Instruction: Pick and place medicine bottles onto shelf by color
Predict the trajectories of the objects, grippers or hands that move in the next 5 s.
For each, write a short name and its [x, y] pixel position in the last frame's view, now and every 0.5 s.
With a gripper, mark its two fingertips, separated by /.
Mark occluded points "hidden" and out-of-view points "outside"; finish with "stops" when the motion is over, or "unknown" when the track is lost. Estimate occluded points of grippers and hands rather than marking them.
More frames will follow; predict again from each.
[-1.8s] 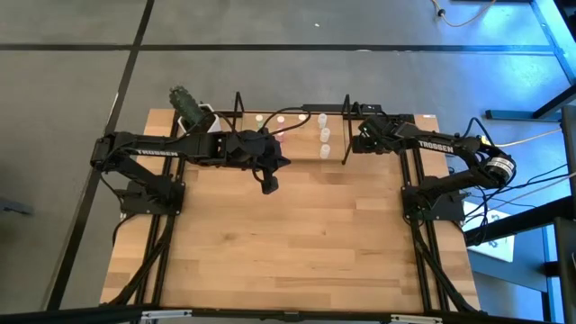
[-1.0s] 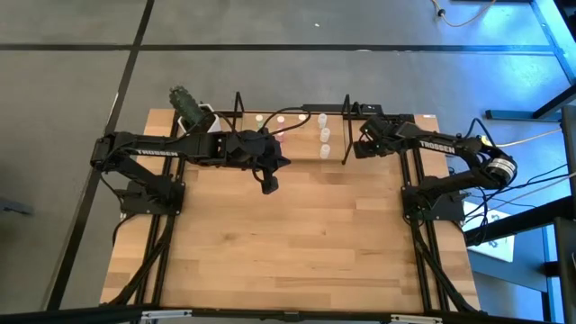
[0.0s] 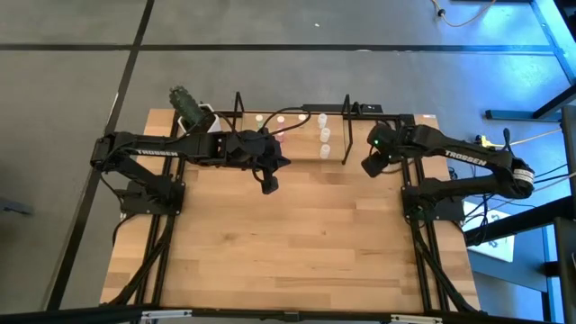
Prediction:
yellow bottle with white cap: hidden hidden [342, 199] hidden [308, 202] stops
robot's left gripper: [290, 162]/[290, 162] [290, 163]/[290, 163] [290, 164]/[290, 164] [288, 178]/[288, 178] [285, 189]/[285, 189] [280, 186]/[280, 186] [280, 186]/[280, 186] [280, 186]/[280, 186] [280, 186]/[280, 186] [280, 187]/[280, 187] [286, 188]/[286, 188]
robot's right gripper: [376, 159]/[381, 155] [370, 183]/[372, 176] [345, 203]/[344, 196] [318, 209]/[315, 202] [310, 205]/[307, 199] [310, 204]/[307, 198] [309, 202]/[306, 193] [308, 202]/[305, 191] [312, 205]/[308, 194] [319, 189]/[317, 176] [340, 183]/[339, 170]

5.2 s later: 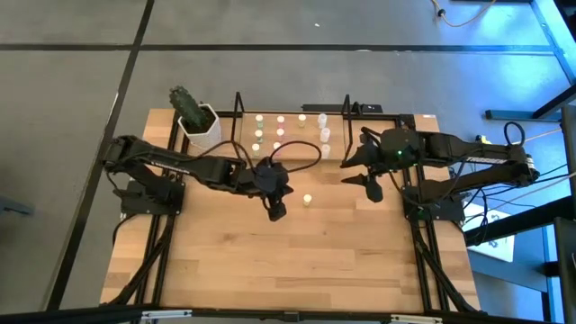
robot's left gripper: [292, 191]/[292, 191] [295, 186]/[295, 186] [295, 187]/[297, 192] [294, 185]/[302, 200] [305, 192]/[309, 208] [304, 191]/[308, 207] [305, 191]/[309, 207] [307, 187]/[311, 203] [308, 189]/[311, 204] stops

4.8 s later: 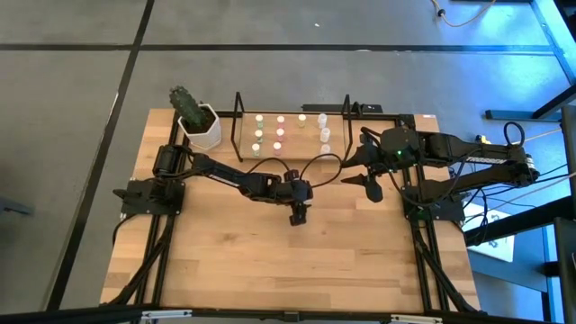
robot's left gripper: [308, 193]/[310, 205] [309, 193]/[310, 204] [309, 195]/[310, 202] [309, 195]/[310, 202] [313, 194]/[314, 201] [316, 190]/[317, 196] [318, 169]/[320, 176] [312, 133]/[316, 139] [301, 124]/[306, 127] [300, 122]/[306, 124] [301, 126]/[307, 129]
robot's right gripper: [341, 181]/[340, 168] [341, 181]/[340, 168] [341, 181]/[340, 168] [341, 181]/[340, 168] [341, 181]/[340, 168] [341, 181]/[340, 168] [348, 183]/[347, 170] [349, 181]/[348, 168] [347, 171]/[348, 157] stops

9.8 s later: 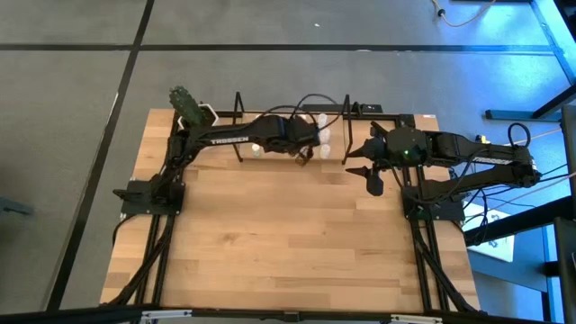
robot's left gripper: [288, 137]/[294, 142] [308, 159]/[308, 160] [308, 151]/[308, 151] [303, 155]/[303, 155] [309, 151]/[309, 151] [307, 147]/[307, 147] [304, 142]/[304, 142] [303, 139]/[303, 139] [310, 146]/[310, 146] [309, 137]/[309, 137] [304, 139]/[304, 139]

